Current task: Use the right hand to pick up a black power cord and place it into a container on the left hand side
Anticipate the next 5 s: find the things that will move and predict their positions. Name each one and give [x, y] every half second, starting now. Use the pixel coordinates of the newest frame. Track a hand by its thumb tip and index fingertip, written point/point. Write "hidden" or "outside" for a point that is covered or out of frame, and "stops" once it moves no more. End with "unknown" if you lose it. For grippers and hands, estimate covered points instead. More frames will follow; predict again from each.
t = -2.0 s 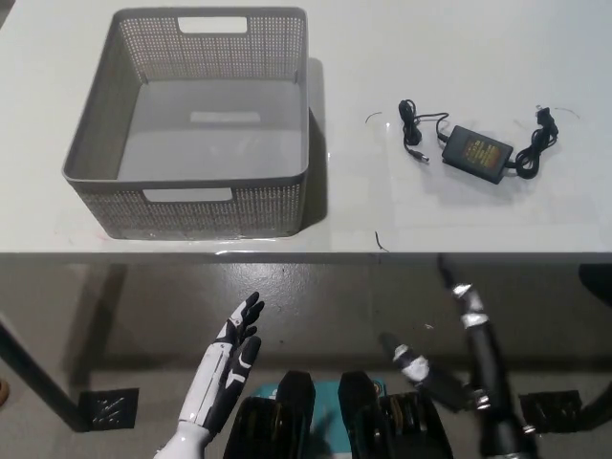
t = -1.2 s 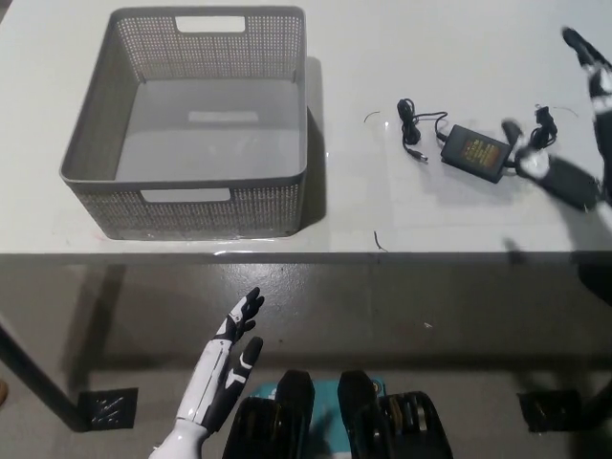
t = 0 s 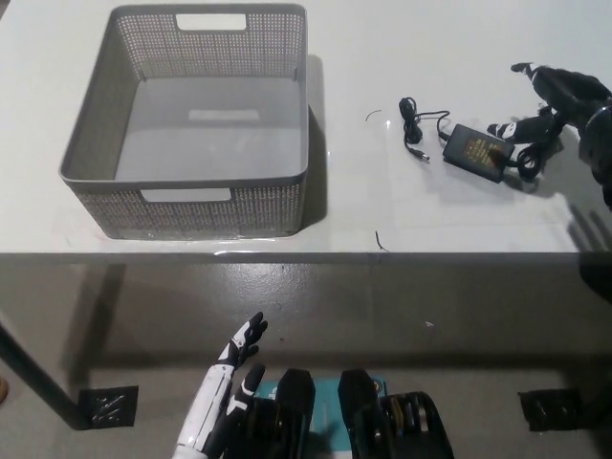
black power cord with adapter: [480, 145] [480, 145] [480, 145] [480, 145] [482, 146] [483, 148] [482, 148] [481, 145] [482, 137] [492, 126] [500, 95]
left robot hand: [260, 365]/[261, 313] [261, 359]/[262, 308] [261, 353]/[262, 302] [262, 343]/[263, 293] [262, 332]/[264, 281] [260, 324]/[263, 273] [257, 321]/[261, 270] [260, 312]/[265, 262] [263, 308]/[268, 257] stops
right robot hand: [490, 129]/[513, 68] [481, 130]/[505, 76] [458, 136]/[480, 88] [430, 163]/[448, 120] [428, 170]/[443, 124] [455, 173]/[468, 126] [488, 175]/[501, 126] [481, 180]/[494, 132] [481, 172]/[492, 125] [491, 151]/[499, 105] [496, 112]/[507, 64]

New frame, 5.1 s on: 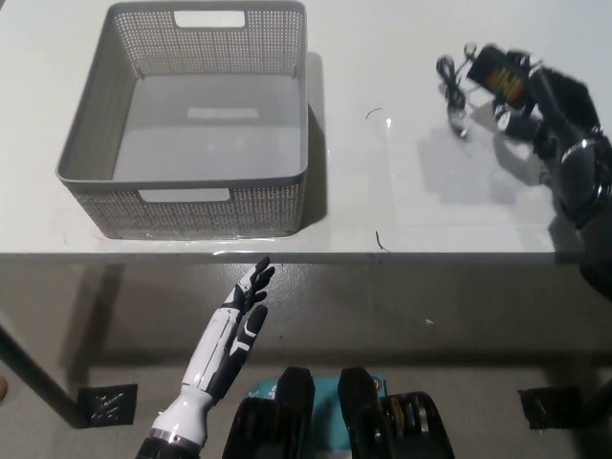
black power cord with adapter: [501, 88] hidden hidden hidden [210, 28] [199, 80] [198, 169] stops
left robot hand: [263, 306]/[267, 257] [262, 308]/[265, 260] [267, 311]/[269, 264] [272, 323]/[273, 276] [279, 326]/[281, 279] [285, 322]/[287, 273] [291, 319]/[292, 270] [294, 320]/[295, 270] [293, 322]/[295, 274] [290, 320]/[291, 273] [282, 316]/[284, 270]
right robot hand: [497, 103]/[509, 54] outside outside outside [202, 26]/[208, 1] [199, 77]/[202, 5] [205, 100]/[227, 12] [221, 52]/[267, 0] [318, 9]/[393, 0] [365, 159]/[409, 98] [350, 311]/[378, 235]

